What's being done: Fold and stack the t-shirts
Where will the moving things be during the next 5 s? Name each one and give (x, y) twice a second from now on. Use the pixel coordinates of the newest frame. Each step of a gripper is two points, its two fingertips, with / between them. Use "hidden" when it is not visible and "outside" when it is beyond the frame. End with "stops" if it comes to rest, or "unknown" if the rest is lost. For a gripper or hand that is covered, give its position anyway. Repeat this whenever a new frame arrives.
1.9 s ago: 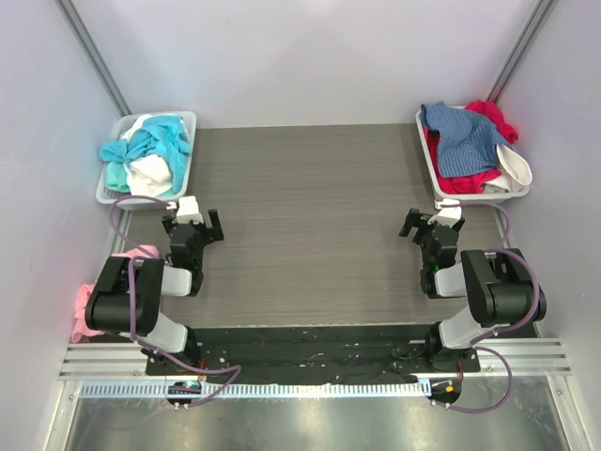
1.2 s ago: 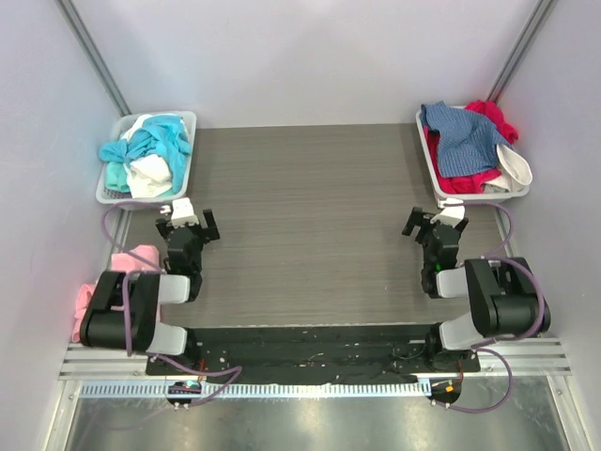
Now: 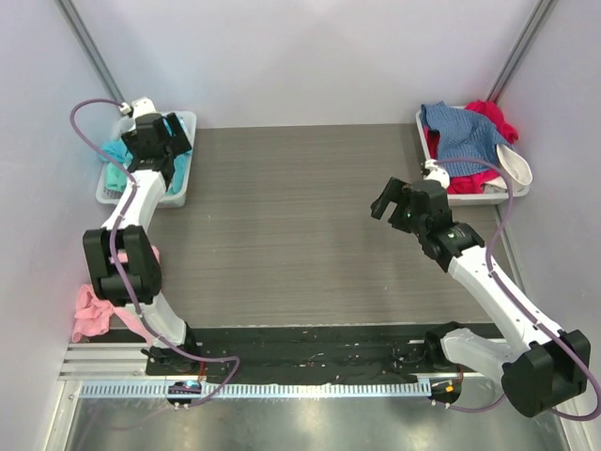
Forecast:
turquoise t-shirt: (156, 148) (156, 148) (156, 148) (156, 148) (159, 145) (168, 140) (248, 118) (289, 221) (291, 233) (292, 242) (292, 242)
robot's left gripper: (150, 153)/(179, 139) (150, 143)/(179, 131) (140, 144)/(168, 132) (156, 134)/(164, 131) (170, 134)/(171, 133) (190, 134)/(191, 134) (229, 61)/(231, 61) (266, 182)/(267, 181) (270, 224)/(271, 224) (263, 228)/(264, 228) (263, 232)/(264, 232)
robot's right gripper: (373, 205)/(403, 216) (368, 223)/(397, 232) (366, 225)/(394, 235) (363, 228)/(391, 238) (364, 231)/(392, 241) (364, 232)/(392, 241) (363, 234)/(391, 243) (369, 227)/(398, 236) (368, 230)/(398, 238) (366, 247)/(393, 255) (365, 237)/(384, 243)

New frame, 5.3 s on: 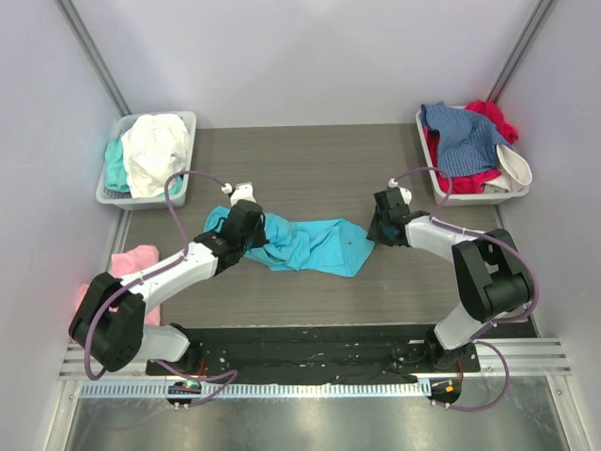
turquoise t-shirt: (292, 242) (294, 243) (304, 225) (296, 235) (305, 242) (332, 252) stops
robot's left gripper: (263, 232)/(264, 232) (257, 232)/(258, 232) (234, 210)/(236, 209) (220, 224)/(221, 223) (232, 234)/(235, 233) (236, 245)/(252, 241) (302, 241)/(320, 243) (350, 247)/(366, 253) (365, 258)/(381, 265) stops
robot's right gripper: (370, 237)/(376, 239) (377, 234)/(377, 234) (415, 191)/(415, 191) (424, 198)/(424, 198) (430, 198)/(430, 198) (434, 198)/(434, 198) (430, 202)/(430, 202) stops

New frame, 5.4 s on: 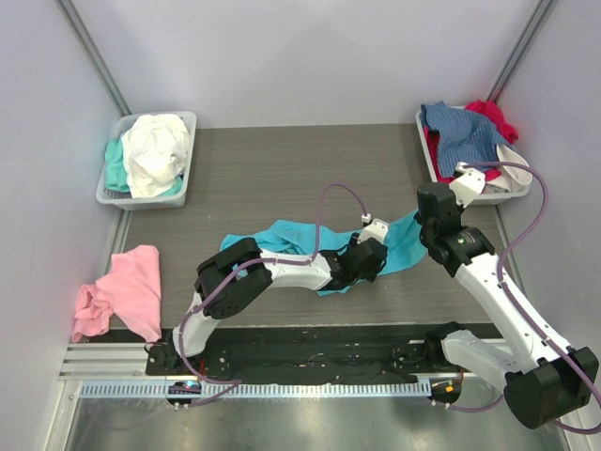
turquoise t-shirt: (334, 251) (334, 251) (338, 251) (341, 251) (323, 241) (327, 221) (312, 199) (307, 197) (319, 208) (315, 221) (310, 153)
robot's left gripper: (362, 258)/(375, 264) (365, 259)/(368, 260) (362, 252)/(362, 252) (315, 191)/(315, 191) (225, 169)/(225, 169) (206, 142)/(206, 142) (184, 106)/(184, 106) (161, 112)/(161, 112) (139, 164)/(139, 164) (198, 130)/(198, 130) (187, 39)/(187, 39)
robot's right gripper: (432, 206)/(432, 206) (432, 208)/(432, 208) (431, 209)/(431, 209) (431, 209)/(431, 209) (439, 195)/(439, 195) (464, 156)/(464, 156) (480, 122)/(480, 122) (484, 110)/(484, 110) (487, 127)/(487, 127) (435, 113)/(435, 113) (438, 33)/(438, 33)

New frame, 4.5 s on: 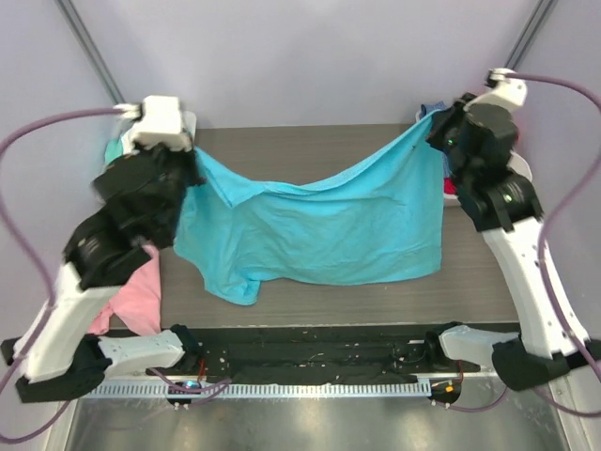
turquoise t-shirt: (316, 224) (309, 155) (320, 145) (317, 199) (308, 244) (311, 131) (301, 144) (304, 176) (306, 203) (306, 204) (306, 209)
robot's left gripper: (193, 135)/(193, 135) (188, 39)/(188, 39) (197, 141)/(197, 141) (121, 138)/(121, 138) (181, 121)/(181, 121) (220, 40)/(220, 40) (216, 169)/(216, 169) (236, 250)/(236, 250) (226, 241)/(226, 241) (219, 252)/(219, 252) (211, 259)/(211, 259)
robot's right gripper: (440, 113)/(440, 113) (434, 38)/(434, 38) (430, 121)/(430, 121) (478, 110)/(478, 110) (447, 100)/(447, 100) (421, 63)/(421, 63) (402, 161)/(402, 161) (391, 234)/(391, 234) (414, 240)/(414, 240) (425, 252)/(425, 252) (423, 265)/(423, 265)

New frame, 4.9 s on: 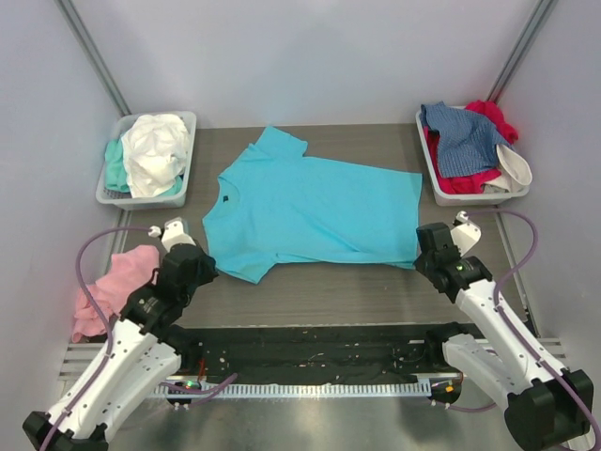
robot's left gripper: (213, 259)/(213, 259) (210, 254)/(210, 254) (233, 205)/(233, 205) (253, 178)/(253, 178) (265, 168)/(265, 168) (268, 160)/(268, 160) (260, 157)/(260, 157) (256, 153)/(256, 153) (255, 153)/(255, 153) (250, 157)/(252, 157) (225, 171)/(256, 171)
robot's right gripper: (424, 263)/(424, 263) (421, 266)/(421, 266) (421, 263)/(421, 263) (423, 257)/(423, 257) (423, 255)/(423, 255) (418, 246)/(418, 246) (421, 245)/(421, 245) (426, 243)/(426, 243) (424, 237)/(424, 237) (418, 236)/(425, 241) (411, 225)/(434, 240)

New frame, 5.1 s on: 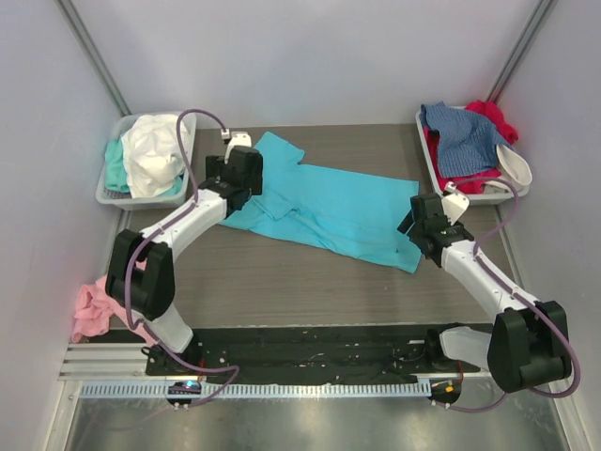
robot's left gripper: (217, 183)/(248, 182) (204, 209)/(222, 207) (207, 209)/(219, 207) (211, 213)/(218, 212) (206, 211)/(221, 209) (217, 216)/(217, 216) (213, 214)/(219, 214) (205, 212)/(217, 210) (215, 215)/(217, 215) (214, 216)/(214, 216) (210, 220)/(210, 220)
robot's right gripper: (409, 227)/(432, 242) (398, 239)/(420, 251) (400, 254)/(419, 265) (402, 257)/(421, 269) (402, 260)/(421, 271) (402, 260)/(421, 271) (402, 260)/(421, 271) (402, 260)/(420, 271) (402, 260)/(420, 271) (403, 262)/(416, 270) (406, 265)/(406, 265)

